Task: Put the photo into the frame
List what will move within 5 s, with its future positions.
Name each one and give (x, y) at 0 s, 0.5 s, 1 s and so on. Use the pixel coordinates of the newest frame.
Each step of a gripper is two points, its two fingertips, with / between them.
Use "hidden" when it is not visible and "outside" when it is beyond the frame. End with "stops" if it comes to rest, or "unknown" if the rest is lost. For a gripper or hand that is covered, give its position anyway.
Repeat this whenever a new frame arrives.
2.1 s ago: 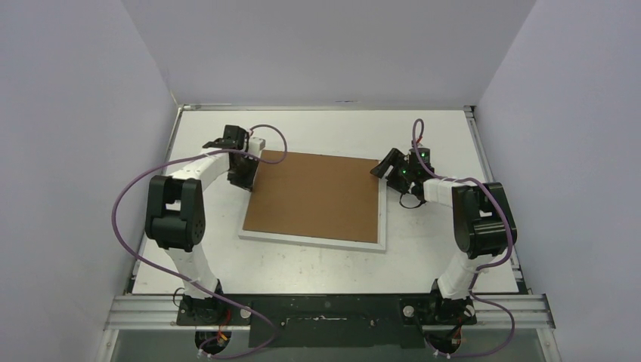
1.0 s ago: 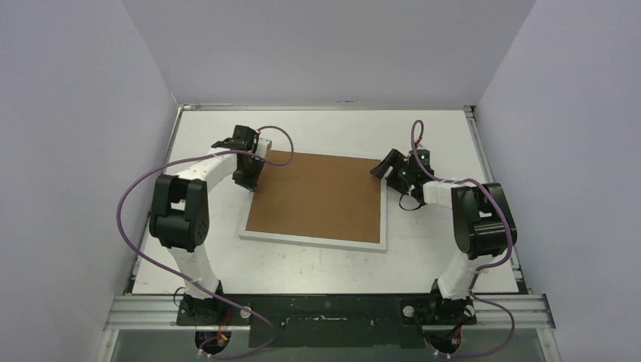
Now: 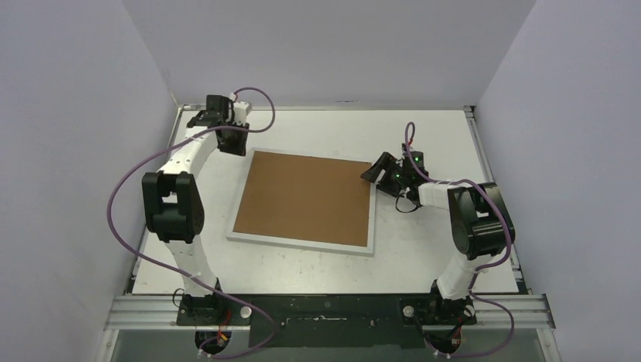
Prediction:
robot's left gripper: (240, 153)/(246, 154) (240, 162)/(246, 163) (245, 163)/(250, 165) (247, 163)/(252, 165) (247, 163)/(253, 165) (258, 170)/(264, 172) (222, 157)/(245, 159) (203, 159)/(228, 160) (219, 189)/(237, 187) (228, 193)/(242, 189) (234, 192)/(243, 190)
robot's right gripper: (362, 177)/(376, 186) (362, 177)/(376, 186) (362, 177)/(376, 186) (362, 177)/(376, 186) (362, 177)/(376, 186) (362, 171)/(377, 180) (369, 161)/(389, 168) (292, 167)/(308, 163) (243, 216)/(247, 213) (247, 223)/(249, 221) (247, 221)/(249, 220)

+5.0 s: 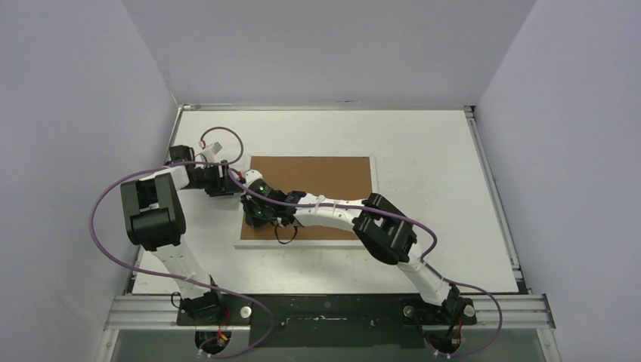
robot's left gripper: (234, 192)/(244, 190) (238, 192)/(246, 191) (241, 193)/(249, 192) (242, 193)/(251, 192) (231, 170)/(242, 169) (217, 156)/(239, 158) (234, 174)/(255, 181) (242, 204)/(255, 224) (254, 219)/(258, 247) (246, 204)/(256, 231) (200, 134)/(226, 154)
robot's right gripper: (247, 221)/(249, 220) (252, 221)/(254, 220) (254, 221)/(256, 220) (259, 220)/(261, 219) (278, 209)/(282, 208) (319, 159)/(324, 159) (319, 140)/(323, 139) (336, 144)/(340, 143) (345, 148)/(349, 148) (352, 154)/(358, 154) (363, 137)/(374, 139)

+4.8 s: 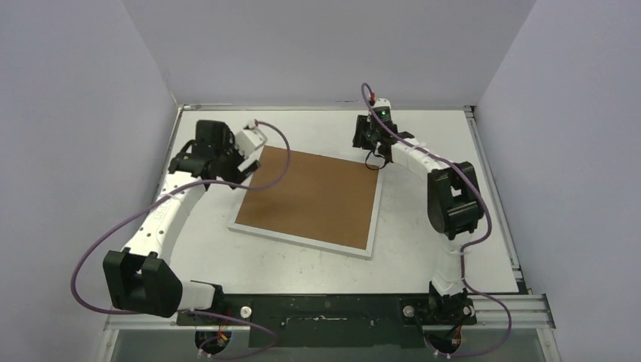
robot's left gripper: (220, 152)/(241, 176) (223, 166)/(246, 178) (239, 182)/(256, 189) (245, 186)/(258, 192) stops
robot's right gripper: (355, 141)/(366, 142) (375, 176)/(384, 179) (368, 205)/(374, 210) (368, 210)/(374, 214) (368, 218)/(374, 222) (366, 217)/(372, 221) (364, 217)/(370, 221) (361, 217)/(367, 221) (365, 180)/(371, 183) (378, 171)/(383, 175) (376, 175)/(381, 179)

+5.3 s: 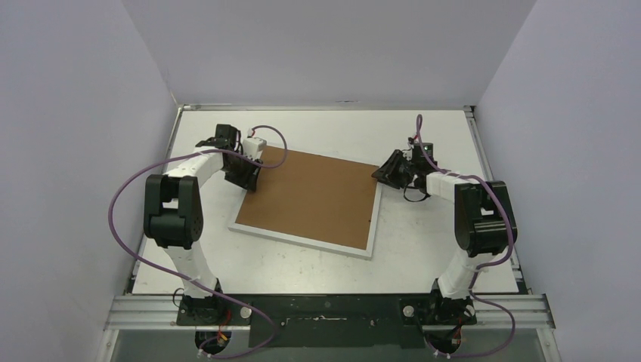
robot's left gripper: (246, 185)/(255, 190) (246, 185)/(255, 190) (245, 185)/(255, 190) (245, 187)/(255, 191) (243, 186)/(252, 191) (240, 175)/(255, 181) (227, 172)/(244, 177) (233, 185)/(246, 189) (237, 186)/(248, 189) (237, 186)/(248, 189) (229, 171)/(247, 176)
robot's right gripper: (373, 176)/(378, 180) (371, 176)/(376, 179) (368, 174)/(373, 178) (363, 172)/(368, 175) (360, 169)/(365, 172) (355, 176)/(360, 179) (371, 172)/(376, 176) (365, 170)/(370, 174) (362, 169)/(367, 173) stops

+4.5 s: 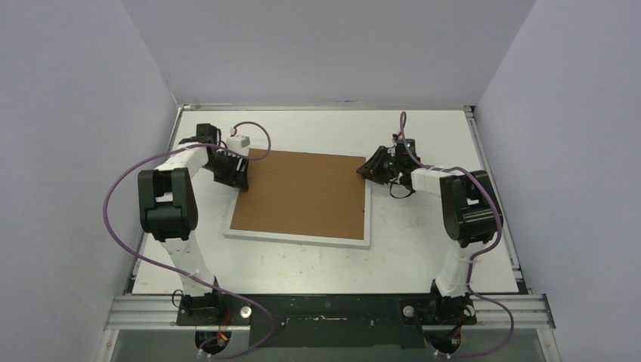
robot's left gripper: (236, 186)/(248, 189) (229, 171)/(246, 175) (239, 176)/(250, 178) (240, 176)/(250, 178) (241, 176)/(249, 178) (241, 176)/(249, 178) (245, 175)/(252, 177) (245, 175)/(252, 177) (241, 177)/(255, 181) (229, 152)/(247, 157) (242, 131)/(259, 136)
robot's right gripper: (358, 171)/(363, 175) (359, 171)/(364, 174) (362, 169)/(367, 172) (362, 169)/(367, 172) (360, 167)/(365, 171) (359, 167)/(364, 171) (333, 160)/(338, 163) (368, 165)/(373, 169) (369, 149)/(374, 152) (367, 184)/(375, 188) (353, 240)/(360, 242)

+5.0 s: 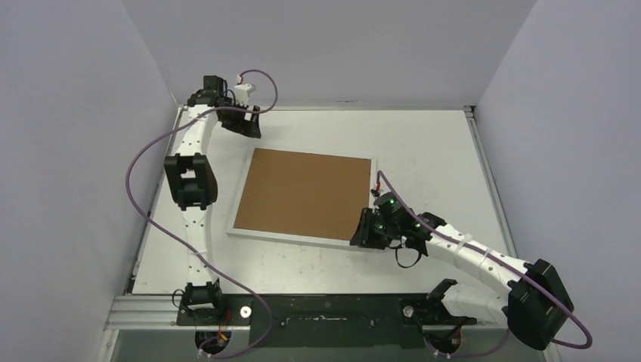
robot's left gripper: (244, 130)/(261, 136) (254, 134)/(272, 140) (251, 139)/(267, 144) (237, 172)/(251, 176) (231, 172)/(247, 173) (244, 184)/(258, 184) (250, 188)/(261, 190) stops
robot's right gripper: (352, 242)/(359, 244) (352, 261)/(359, 262) (366, 243)/(373, 245) (372, 205)/(378, 208) (375, 170)/(381, 173) (367, 165)/(372, 169) (360, 170)/(366, 174) (360, 171)/(365, 175) (359, 170)/(364, 175) (365, 171)/(370, 175) (371, 170)/(375, 174)

